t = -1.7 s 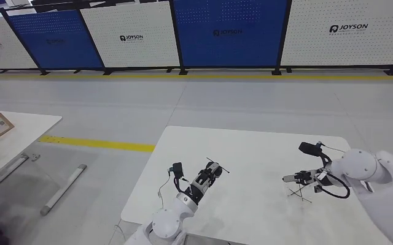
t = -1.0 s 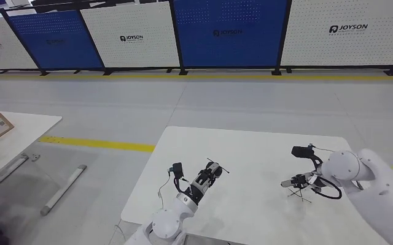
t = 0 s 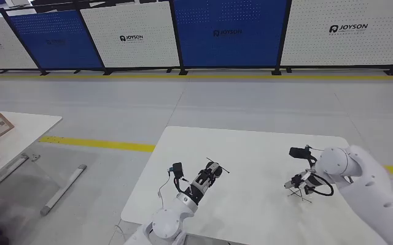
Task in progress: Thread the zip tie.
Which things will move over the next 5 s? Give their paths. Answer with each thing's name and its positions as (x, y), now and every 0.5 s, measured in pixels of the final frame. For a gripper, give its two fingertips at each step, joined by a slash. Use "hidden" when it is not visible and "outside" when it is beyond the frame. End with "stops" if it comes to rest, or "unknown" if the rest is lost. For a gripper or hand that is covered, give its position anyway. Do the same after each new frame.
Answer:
black zip tie: (301, 192) (301, 192) (301, 192) (301, 192) (301, 192) (300, 190) (299, 189) (300, 186) (300, 183) (298, 174) (296, 177)
robot's right gripper: (283, 186)/(305, 189) (287, 186)/(307, 190) (289, 187)/(305, 190) (291, 187)/(304, 190) (292, 188)/(302, 190) (297, 189)/(297, 189) (296, 187)/(296, 187) (299, 184)/(299, 184) (299, 187)/(299, 187) (295, 176)/(295, 176) (294, 177)/(295, 177)

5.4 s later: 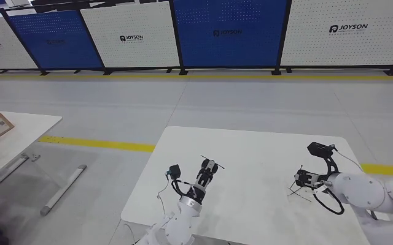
black zip tie: (296, 177) (279, 174) (265, 172) (263, 171) (256, 165) (253, 166) (251, 166) (254, 164) (252, 164) stops
robot's right gripper: (294, 177)/(295, 177) (280, 170)/(280, 170) (263, 171)/(263, 171) (263, 171)/(263, 171) (249, 167)/(249, 167) (249, 167)/(249, 167) (248, 164)/(248, 164) (253, 160)/(253, 160) (253, 161)/(253, 161) (247, 162)/(247, 162) (247, 162)/(247, 162)

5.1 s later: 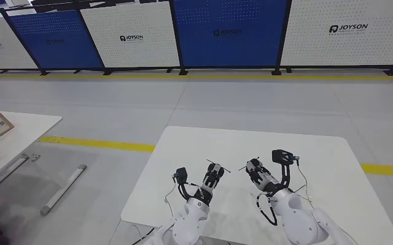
black zip tie: (219, 166) (219, 166) (223, 169) (228, 172) stops
black zip tie: (249, 164) (260, 165) (259, 165) (258, 166) (259, 168) (264, 176) (261, 177) (258, 180) stops
robot's left gripper: (219, 163)/(219, 163) (219, 163)/(219, 163) (219, 159)/(219, 159) (225, 165)/(226, 165) (230, 171)/(230, 170) stops
robot's right gripper: (247, 162)/(247, 162) (257, 162)/(258, 162) (255, 164)/(255, 164) (255, 164)/(255, 164) (255, 164)/(255, 164) (261, 174)/(261, 174) (259, 174)/(259, 174) (255, 179)/(255, 179) stops

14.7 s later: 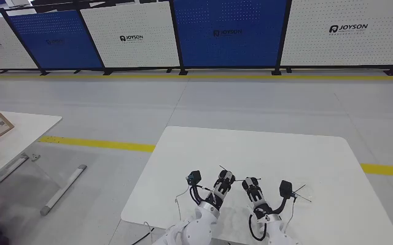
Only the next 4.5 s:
black zip tie: (229, 173) (230, 171) (230, 173) (230, 173) (230, 172) (231, 173) (229, 177) (227, 181) stops

